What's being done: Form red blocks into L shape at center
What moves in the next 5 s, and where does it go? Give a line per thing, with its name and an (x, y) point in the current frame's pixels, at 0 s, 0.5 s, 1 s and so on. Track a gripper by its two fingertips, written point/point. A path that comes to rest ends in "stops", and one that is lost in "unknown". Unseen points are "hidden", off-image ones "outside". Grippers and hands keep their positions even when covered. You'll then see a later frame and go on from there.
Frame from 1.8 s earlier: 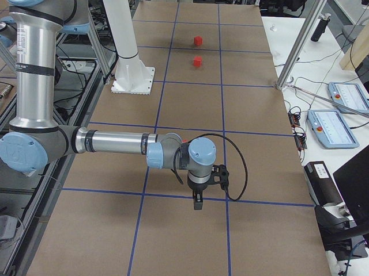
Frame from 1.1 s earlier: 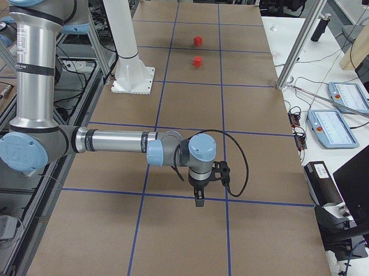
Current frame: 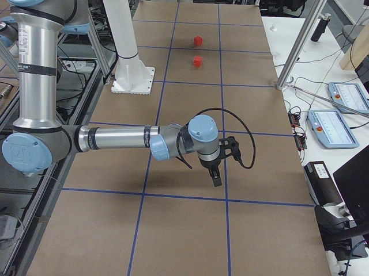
red block: hidden hidden (183, 147) (183, 147) (185, 143) (193, 121) (201, 99) (202, 86) (196, 81) (194, 79) (193, 80)
robot's right gripper: (211, 162)/(217, 181) (205, 139)/(208, 156) (192, 133)/(194, 147) (185, 136)/(187, 150) (184, 142)/(185, 151) (189, 131)/(191, 138) (205, 100)/(206, 107) (204, 78)/(204, 83) (197, 76)/(196, 81) stops

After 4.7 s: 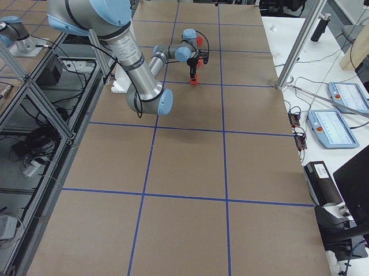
robot's left gripper: (222, 1)/(217, 6) (222, 1)/(217, 6) (222, 1)/(217, 7) (222, 1)/(217, 6) (226, 12)/(220, 17) (212, 36)/(208, 39) (201, 51)/(198, 56) (199, 54)/(196, 60) (200, 56)/(196, 62) stops
robot's right gripper: (195, 76)/(194, 81) (194, 77)/(193, 82) (194, 76)/(193, 82) (200, 68)/(199, 77) (219, 74)/(218, 85) (229, 108)/(234, 122) (229, 127)/(236, 142) stops

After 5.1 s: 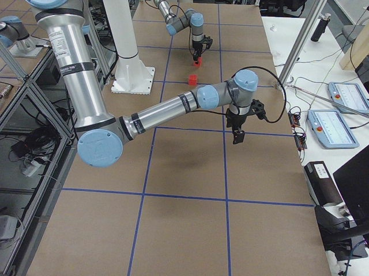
red block: (197, 61) (200, 64) (202, 68) (204, 71) (203, 75) (202, 78) stops
robot's left gripper: (199, 59)/(196, 64) (200, 60)/(198, 64) (203, 64)/(202, 68) (206, 70)/(206, 74) (205, 75)/(204, 80) (203, 77)/(202, 82) stops

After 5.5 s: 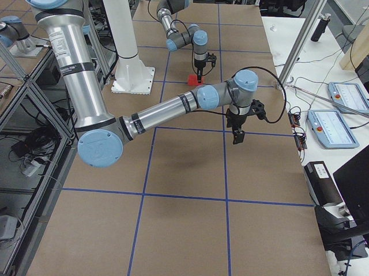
robot's left gripper: (200, 78)/(199, 83) (200, 78)/(199, 83) (200, 78)/(199, 83) (200, 78)/(200, 83) (201, 78)/(200, 83) (202, 73)/(201, 81) (208, 57)/(204, 64) (211, 39)/(204, 44) (206, 32)/(198, 36) (203, 33)/(196, 37) (201, 35)/(194, 39)

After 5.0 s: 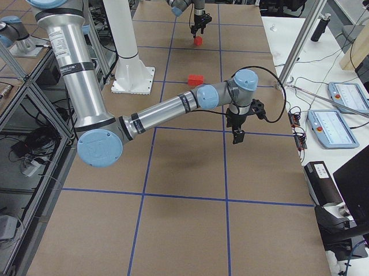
red block: (198, 41) (198, 41) (203, 42) (208, 43) (213, 44) (212, 47) (211, 51) (208, 54) (206, 59) (205, 65) (203, 71)
robot's left gripper: (201, 35)/(194, 39) (200, 36)/(194, 40) (200, 38)/(196, 40) (207, 41)/(202, 43) (216, 41)/(211, 44) (216, 44)/(211, 47) (212, 50)/(205, 51) (211, 54)/(204, 55) (212, 67)/(205, 66) (208, 71)/(201, 70) (207, 71)/(200, 71)

